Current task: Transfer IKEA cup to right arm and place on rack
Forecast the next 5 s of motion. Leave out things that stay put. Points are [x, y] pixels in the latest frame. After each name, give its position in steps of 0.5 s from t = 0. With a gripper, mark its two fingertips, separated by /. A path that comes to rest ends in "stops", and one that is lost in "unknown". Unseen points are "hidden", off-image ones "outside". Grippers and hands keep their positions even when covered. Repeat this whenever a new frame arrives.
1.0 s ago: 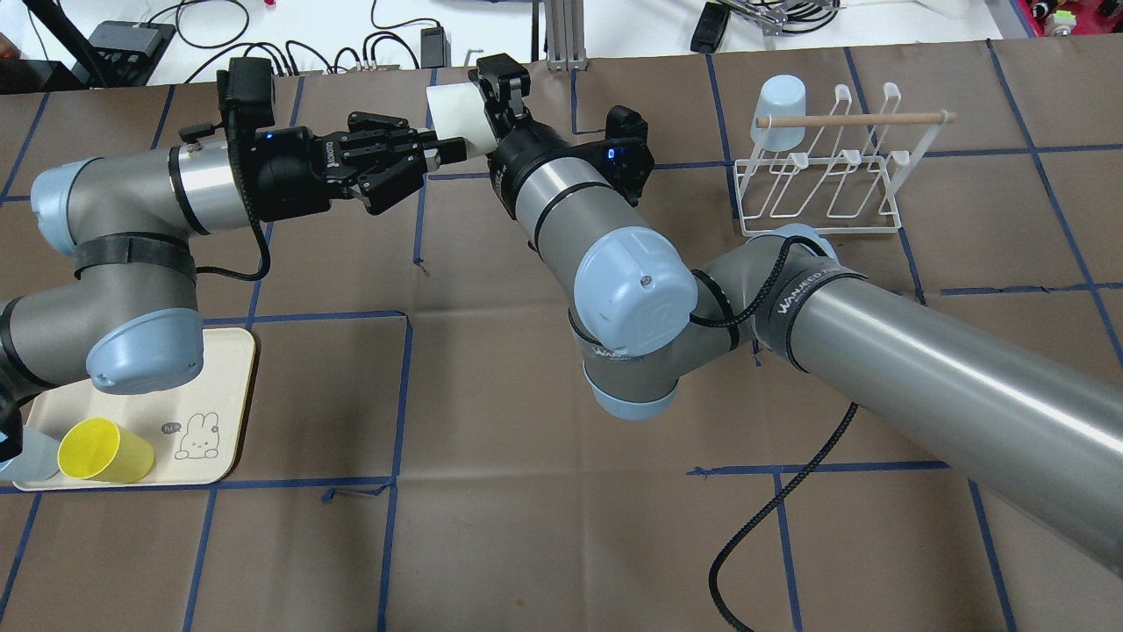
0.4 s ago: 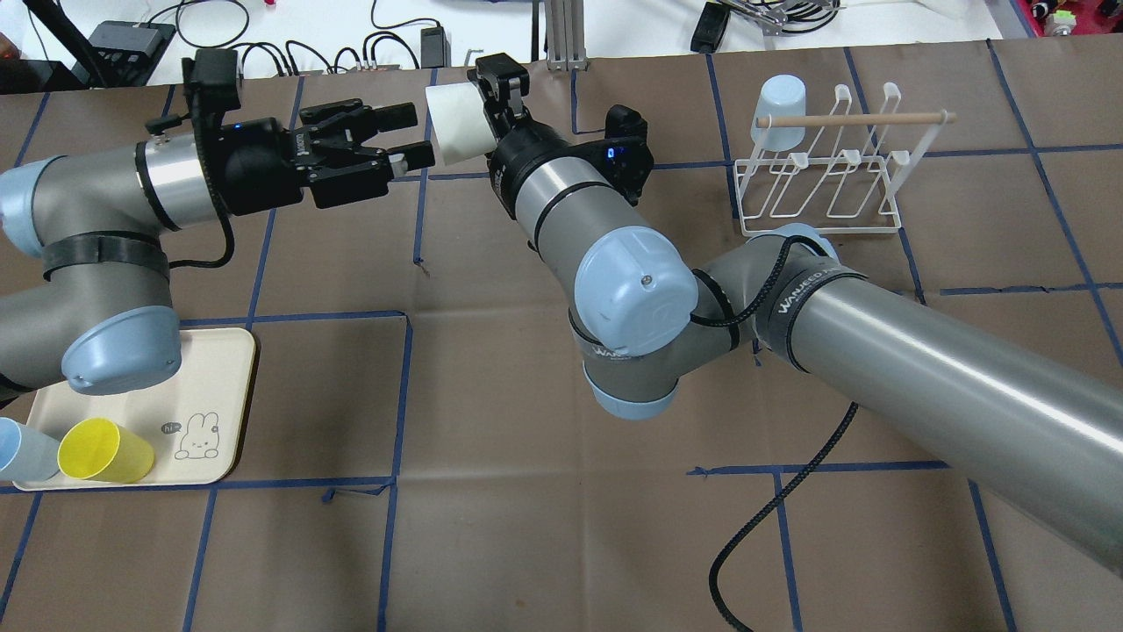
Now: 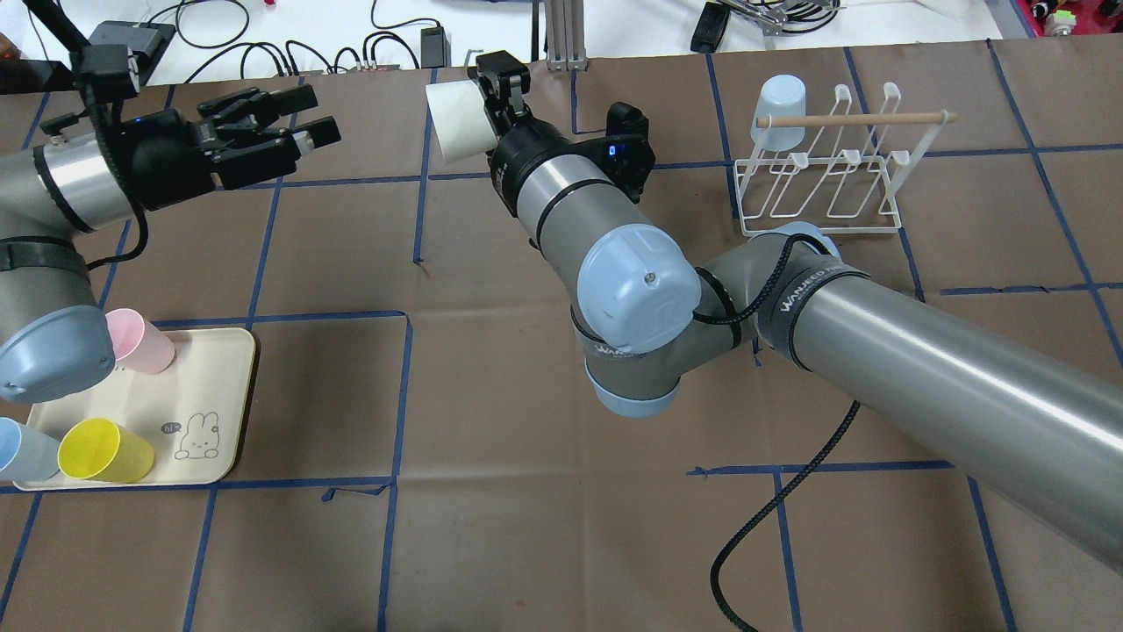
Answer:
white cup: [461, 119] hidden hidden hidden hidden hidden [895, 49] [893, 66] [888, 92] [880, 113] [876, 112]
robot's left gripper: [304, 93]/[327, 123] [247, 101]/[284, 115] [245, 105]/[302, 97] [255, 153]/[328, 143] [239, 195]/[326, 185] [237, 203]/[327, 195] [238, 194]/[328, 186] [251, 204]/[338, 195] stops
robot's right gripper: [482, 71]/[489, 130] [561, 18]/[572, 77] outside/[717, 12] outside outside [877, 12]/[927, 5] [867, 38]/[914, 31] [863, 64]/[909, 59] [860, 66]/[923, 60] [877, 39]/[944, 35] [895, 62]/[968, 66]

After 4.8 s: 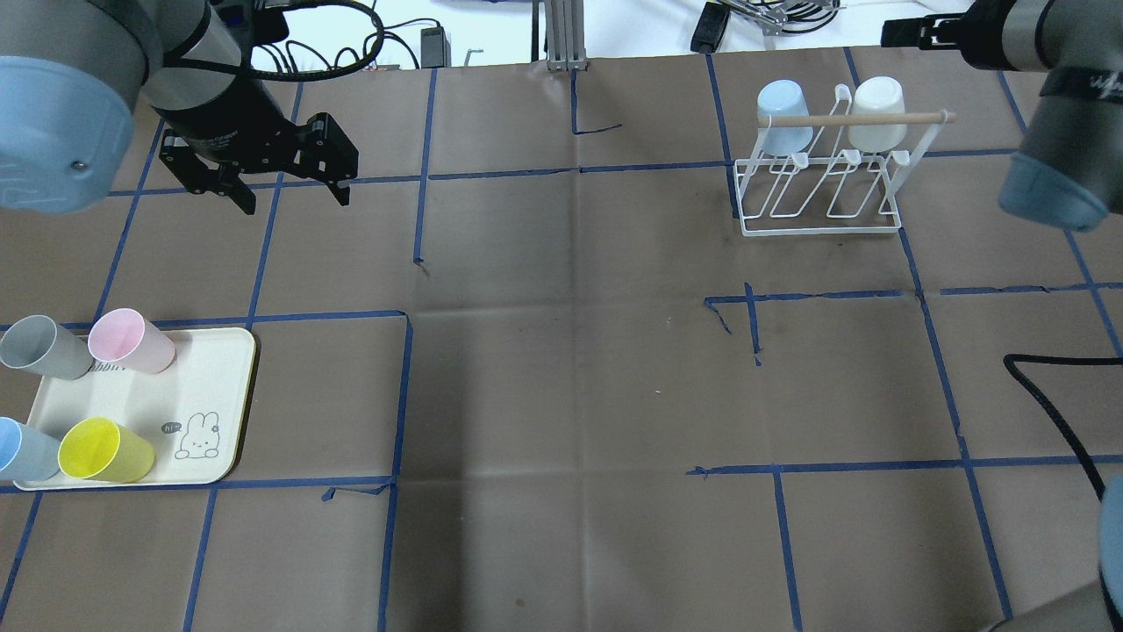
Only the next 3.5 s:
robot's right gripper: [887, 34]/[956, 33] [907, 124]/[985, 131] [830, 205]/[914, 210] [726, 232]/[820, 232] [729, 236]/[824, 232] [733, 233]/[829, 231] [747, 228]/[843, 228] [745, 229]/[841, 229]

